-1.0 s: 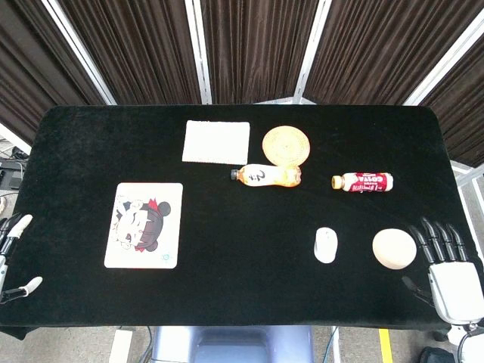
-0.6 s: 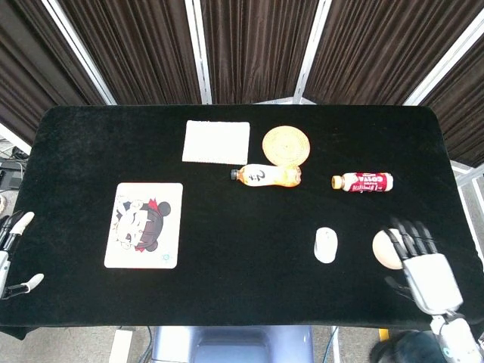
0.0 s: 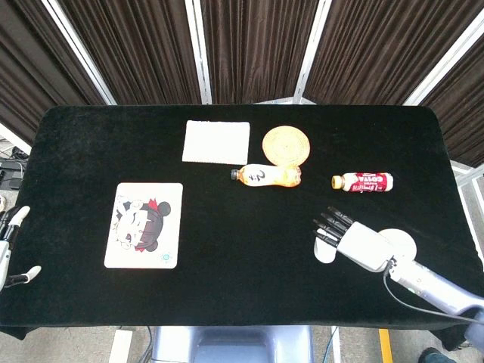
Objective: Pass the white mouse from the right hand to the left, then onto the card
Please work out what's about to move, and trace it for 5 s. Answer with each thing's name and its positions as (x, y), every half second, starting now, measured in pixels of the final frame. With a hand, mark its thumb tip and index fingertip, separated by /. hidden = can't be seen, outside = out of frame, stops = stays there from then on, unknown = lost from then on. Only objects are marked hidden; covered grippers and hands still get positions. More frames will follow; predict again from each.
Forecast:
white computer mouse: (326, 245) (326, 245) (326, 245) (316, 244) (306, 245) (247, 240) (236, 248) (240, 246) stops
left robot hand: (39, 268)/(29, 208) (41, 265)/(29, 206) (42, 265)/(31, 207) (43, 266)/(33, 207) (45, 265)/(35, 206) (42, 263)/(31, 205) (39, 263)/(26, 204) (53, 261)/(48, 204) (90, 256)/(98, 200) (150, 251)/(170, 210) (225, 243)/(243, 228)
right robot hand: (331, 250)/(315, 232) (321, 251)/(308, 247) (316, 249)/(299, 241) (315, 250)/(305, 247) (305, 250)/(293, 249) (244, 249)/(229, 253) (231, 257)/(216, 262) (260, 248)/(241, 241) (329, 229)/(308, 197) (379, 239)/(373, 191) (402, 261)/(413, 208)

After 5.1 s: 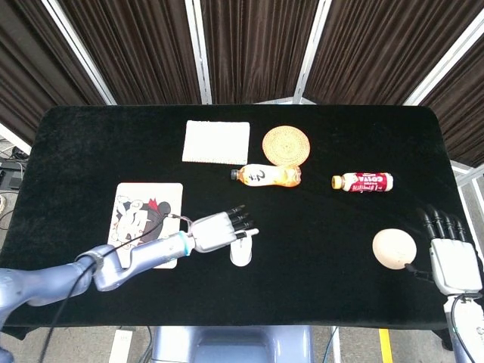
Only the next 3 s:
white computer mouse: (240, 248) (240, 248) (240, 250) (189, 238) (138, 230) stops
left robot hand: (240, 242)/(257, 231) (247, 250)/(268, 249) (247, 253)/(261, 256) (194, 243)/(208, 246) (141, 237)/(156, 239) (142, 239)/(158, 242) (146, 241)/(164, 238)
right robot hand: (406, 265)/(420, 211) (411, 262)/(427, 207) (411, 262)/(427, 207) (404, 263)/(419, 210) (398, 263)/(411, 211) stops

